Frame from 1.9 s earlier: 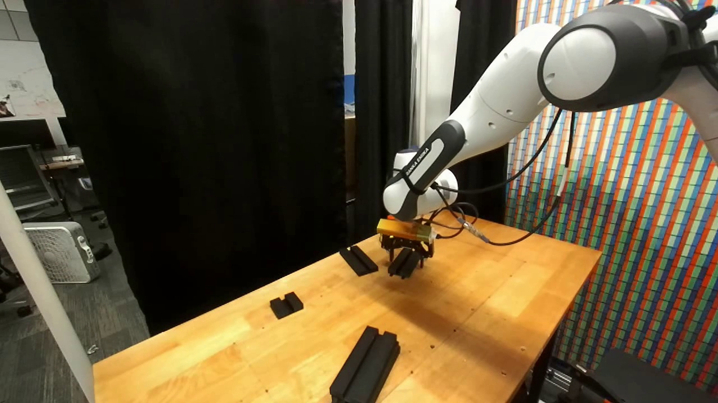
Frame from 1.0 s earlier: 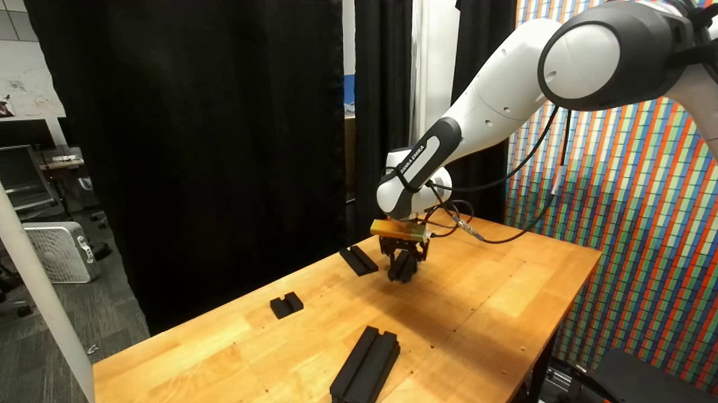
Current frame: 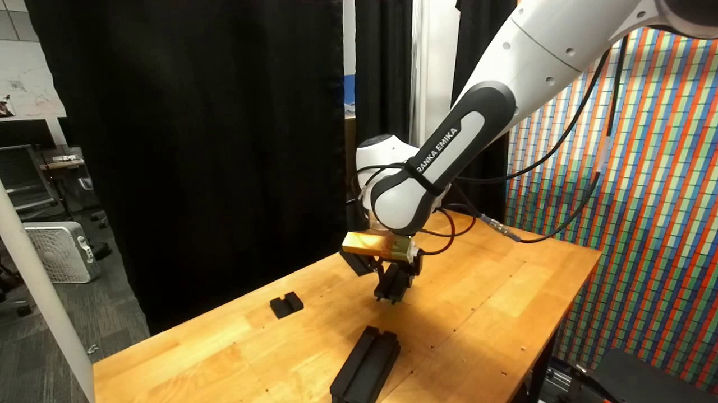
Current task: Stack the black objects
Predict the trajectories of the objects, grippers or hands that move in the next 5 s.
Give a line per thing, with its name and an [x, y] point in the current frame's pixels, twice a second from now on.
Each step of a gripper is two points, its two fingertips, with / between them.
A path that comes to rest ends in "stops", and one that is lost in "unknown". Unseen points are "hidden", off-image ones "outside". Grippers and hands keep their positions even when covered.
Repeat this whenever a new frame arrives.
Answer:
long black grooved block: [394, 283] [380, 306] [367, 331] [364, 345] [357, 359] [355, 364] [355, 365] [356, 366] [359, 367] [363, 366] [366, 363]
gripper: [409, 284]/[384, 280] [396, 307]/[368, 300] [386, 331]/[355, 323] [383, 345]/[352, 336] [377, 359]/[345, 348] [375, 369]/[343, 356] [375, 369]/[343, 357] [376, 371]/[344, 358] [379, 372]/[346, 359] [386, 375]/[346, 360] [401, 361]/[355, 349]

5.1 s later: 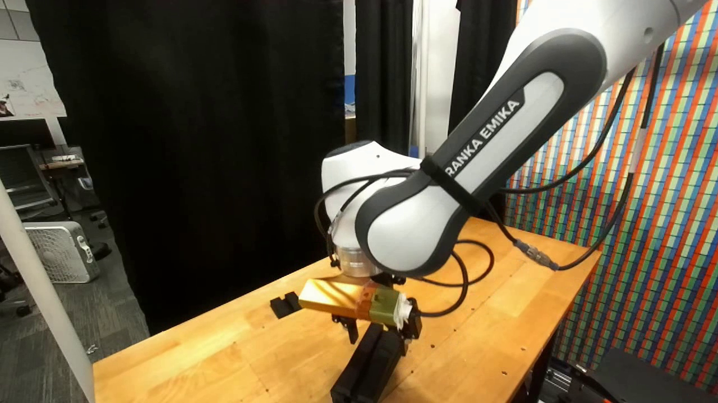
long black grooved block: hidden [359, 260] [359, 260] [359, 260] [359, 260] [359, 260] [359, 260] [359, 260] [359, 260] [354, 268] [350, 277]
gripper: [402, 351]/[356, 341] [407, 259]/[365, 264] [398, 228]/[365, 238] [379, 227]/[351, 236] [376, 243]/[350, 251] [376, 251]/[351, 259] [374, 256]/[349, 264] [372, 259]/[350, 266] [369, 260]/[351, 266] [363, 260]/[342, 263] [362, 268]/[338, 271]

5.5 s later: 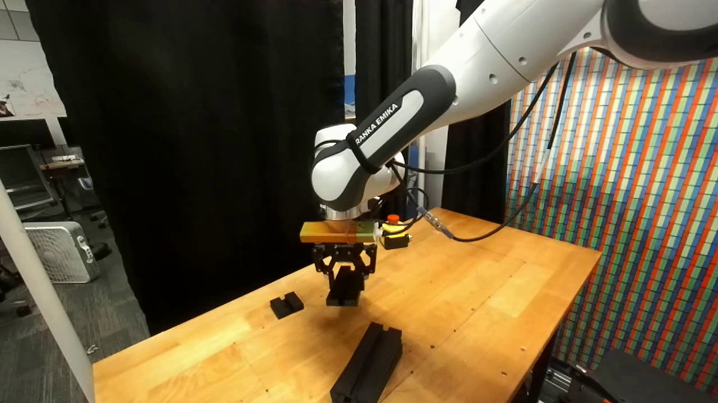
long black grooved block: [346, 285] [346, 309] [353, 332] [358, 349] [362, 361] [363, 364] [364, 363] stops
gripper: [363, 287]/[336, 286] [365, 309]/[335, 304] [375, 332]/[345, 323] [384, 349]/[351, 339] [385, 359]/[351, 348] [385, 362]/[351, 350] [390, 360]/[346, 343] [394, 342]/[349, 329] [383, 278]/[339, 281] [351, 262]/[313, 272] [323, 278]/[289, 288]

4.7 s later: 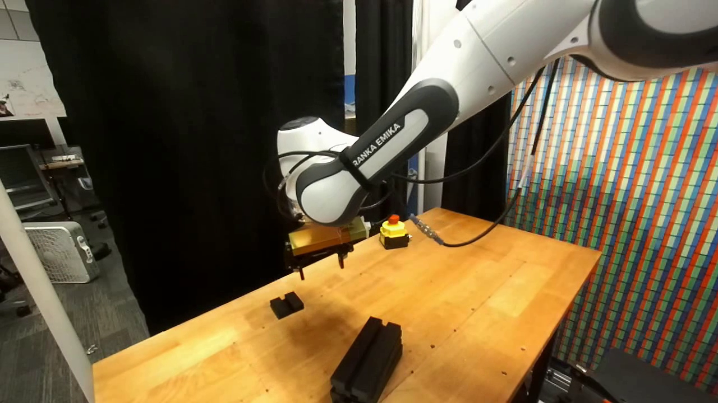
short black grooved block: [286, 305] [286, 305] [286, 305] [286, 305] [286, 305] [292, 302] [292, 303] [307, 306] [322, 309] [337, 312] [358, 327]
gripper: [341, 265]/[305, 276] [315, 283]/[281, 294] [300, 293]/[265, 303] [303, 296]/[269, 306] [306, 298]/[273, 309] [305, 298]/[281, 306] [306, 300]/[281, 308] [304, 287]/[277, 292] [326, 290]/[297, 291] [356, 315]/[324, 311] [378, 333]/[346, 324]

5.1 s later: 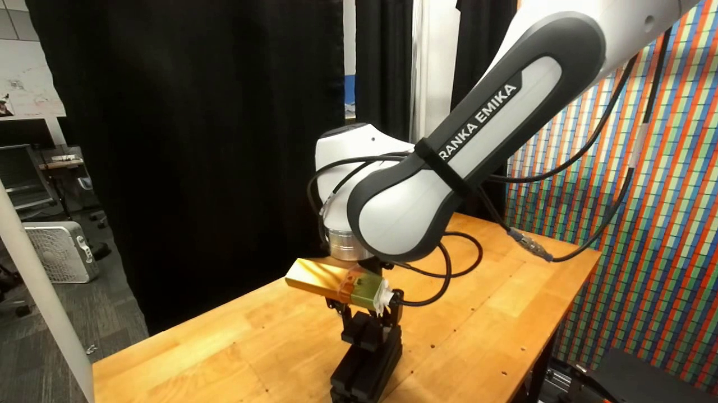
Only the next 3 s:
gripper: [382, 336]/[350, 326] [385, 345]/[354, 334] [390, 347]/[349, 332] [408, 321]/[358, 316] [485, 263]/[433, 278] [583, 223]/[549, 247] [646, 196]/[622, 216]

